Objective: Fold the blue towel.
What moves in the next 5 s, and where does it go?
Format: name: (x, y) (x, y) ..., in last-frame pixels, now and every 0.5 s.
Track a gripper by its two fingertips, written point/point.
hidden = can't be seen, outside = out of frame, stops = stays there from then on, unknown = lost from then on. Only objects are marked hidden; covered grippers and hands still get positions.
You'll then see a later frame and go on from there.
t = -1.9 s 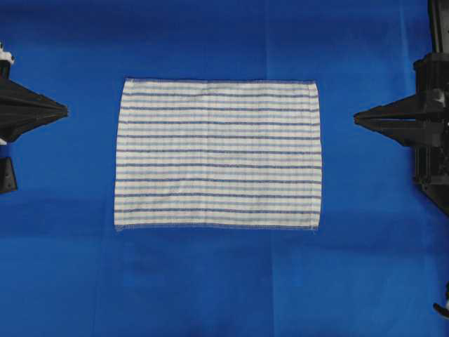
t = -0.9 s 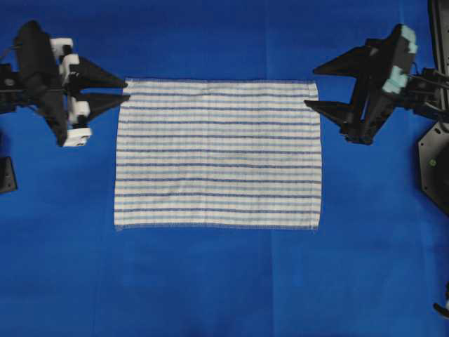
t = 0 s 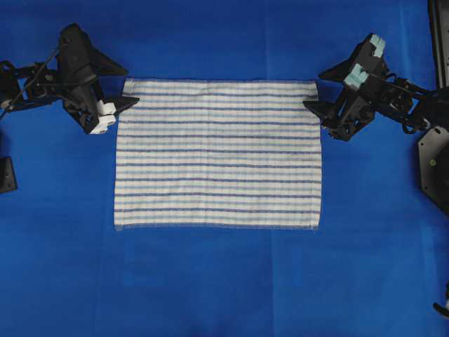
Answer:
blue-striped white towel: (217, 154) (218, 147) (219, 147) (219, 149) (218, 169) (218, 180) stops
robot's left gripper: (124, 72)/(137, 103) (130, 83)/(134, 91) (132, 90)/(134, 95) (133, 95)/(134, 100) (133, 142)/(133, 147) (132, 176)/(131, 181) (135, 184)/(134, 190) (133, 167)/(129, 208) (134, 130)/(135, 171) (134, 125)/(136, 163) (135, 136)/(136, 157)
robot's right gripper: (305, 103)/(323, 79) (311, 94)/(315, 89) (310, 89)/(311, 88) (311, 95)/(312, 93) (313, 139)/(314, 137) (306, 183)/(306, 182) (307, 202)/(307, 198) (307, 223)/(312, 184) (310, 174)/(317, 135) (305, 166)/(317, 130) (307, 158)/(313, 140)

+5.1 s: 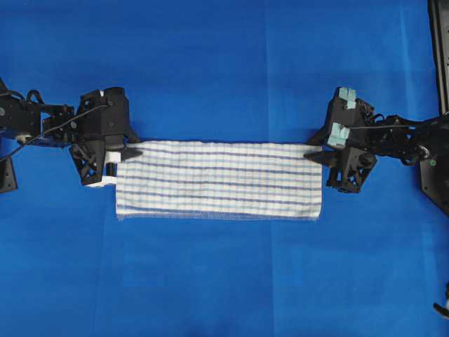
blue-striped white towel: (218, 180) (216, 174) (222, 159) (239, 144) (254, 139) (261, 136) (251, 141) (236, 145) (229, 143) (225, 142) (223, 142)
robot's left gripper: (134, 142)/(135, 154) (129, 144)/(129, 148) (129, 156)/(128, 160) (168, 180)/(168, 184) (242, 199)/(242, 204) (289, 206)/(290, 211) (265, 210)/(265, 214) (233, 206)/(234, 210) (219, 207)/(221, 211) (205, 196)/(219, 227) (166, 172)/(179, 204)
robot's right gripper: (309, 154)/(312, 145) (308, 146)/(308, 145) (323, 142)/(323, 141) (318, 102)/(319, 101) (300, 65)/(301, 64) (278, 41)/(278, 41) (250, 45)/(251, 45) (223, 47)/(224, 46) (216, 53)/(220, 47) (206, 68)/(226, 33) (235, 65)/(256, 28)

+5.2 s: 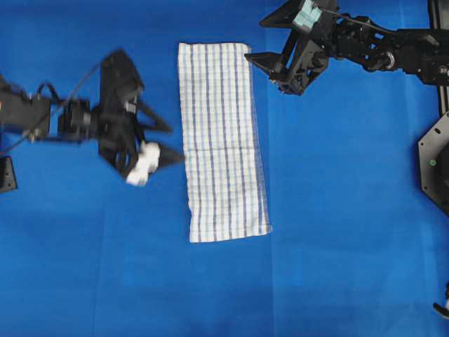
blue-striped white towel: (222, 143) (222, 143) (222, 143) (223, 140) (225, 138) (225, 138) (225, 138) (227, 152) (228, 171) (229, 182) (229, 184)
robot's left gripper: (169, 128)/(184, 160) (172, 41)/(191, 73) (177, 39)/(197, 68) (180, 42)/(195, 64) (191, 56)/(194, 60) (196, 57)/(198, 61) (198, 44)/(200, 49) (207, 91)/(208, 97) (205, 157)/(206, 163) (199, 203)/(199, 209) (202, 208)/(202, 214)
robot's right gripper: (243, 58)/(266, 22) (244, 56)/(267, 23) (234, 58)/(257, 28) (234, 61)/(252, 38) (241, 53)/(242, 51) (239, 54)/(241, 52) (246, 50)/(247, 48) (253, 89)/(254, 86) (255, 138)/(256, 135) (261, 183)/(261, 180) (260, 190)/(262, 179)

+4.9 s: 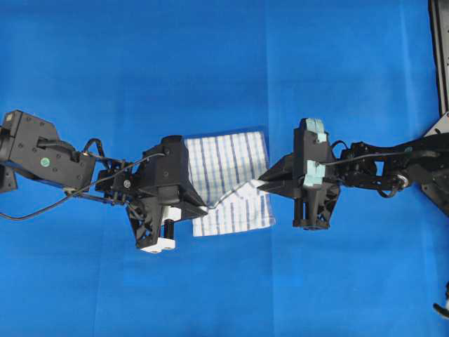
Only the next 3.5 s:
robot's left gripper: (203, 208)/(203, 214) (196, 190)/(194, 238) (184, 171)/(181, 220) (139, 140)/(129, 195) (70, 123)/(57, 181) (46, 127)/(34, 179) (48, 130)/(36, 180) (48, 130)/(36, 180)
robot's right gripper: (261, 187)/(261, 182) (259, 207)/(264, 163) (278, 189)/(280, 143) (337, 166)/(333, 113) (375, 151)/(373, 100) (369, 149)/(370, 101) (361, 145)/(364, 99) (361, 147)/(364, 101)

